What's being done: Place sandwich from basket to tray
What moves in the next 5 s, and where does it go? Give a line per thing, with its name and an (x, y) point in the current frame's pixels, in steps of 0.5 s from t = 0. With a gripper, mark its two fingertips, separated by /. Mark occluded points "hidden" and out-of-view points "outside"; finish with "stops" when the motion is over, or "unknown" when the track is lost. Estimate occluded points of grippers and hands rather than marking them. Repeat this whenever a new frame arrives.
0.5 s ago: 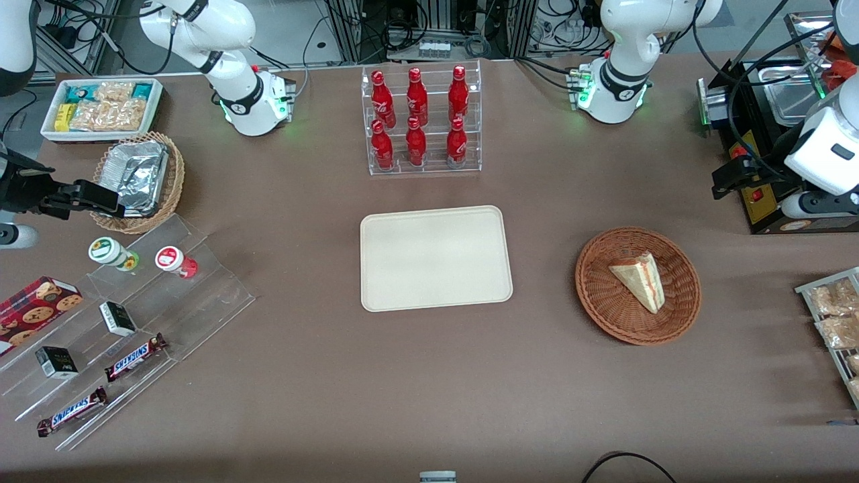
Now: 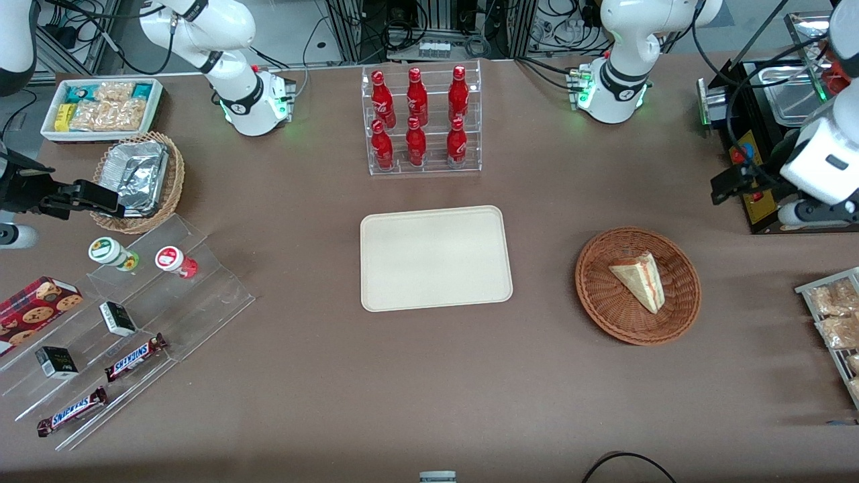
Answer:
triangular sandwich: (640, 280) (640, 280) (640, 280) (640, 280) (640, 280) (641, 281) (636, 281) (588, 262) (536, 247) (472, 245) (441, 250)
gripper: (715, 201)/(771, 197) (674, 252)/(718, 242) (641, 271)/(674, 254) (628, 274)/(658, 256) (628, 278)/(656, 260) (631, 277)/(650, 264) (639, 272)/(647, 266) (618, 240)/(624, 237) (525, 218)/(532, 217) (462, 220)/(469, 219) (434, 234)/(440, 234)

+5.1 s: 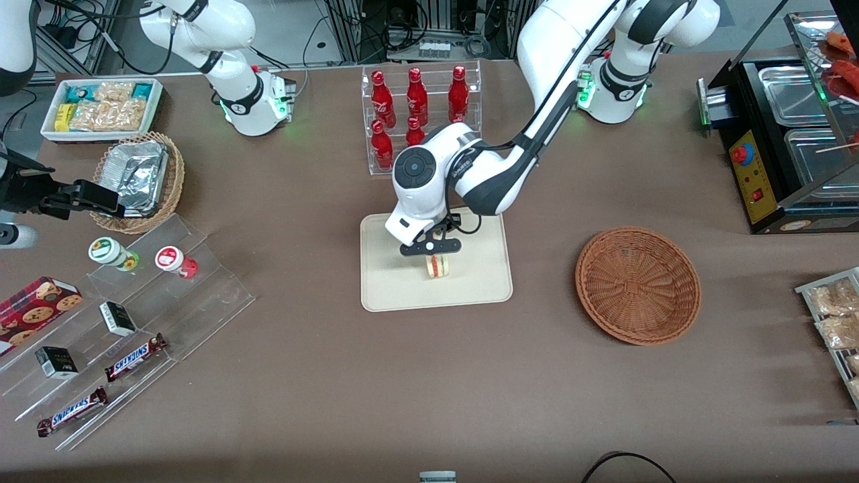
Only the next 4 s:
gripper: (431, 235)/(437, 235) (426, 238)/(432, 237) (417, 238)/(442, 235) (423, 233)/(461, 227) (486, 218)/(532, 207) (586, 199)/(639, 191) (683, 192)/(738, 190) (731, 190)/(788, 187) (694, 186)/(751, 188)

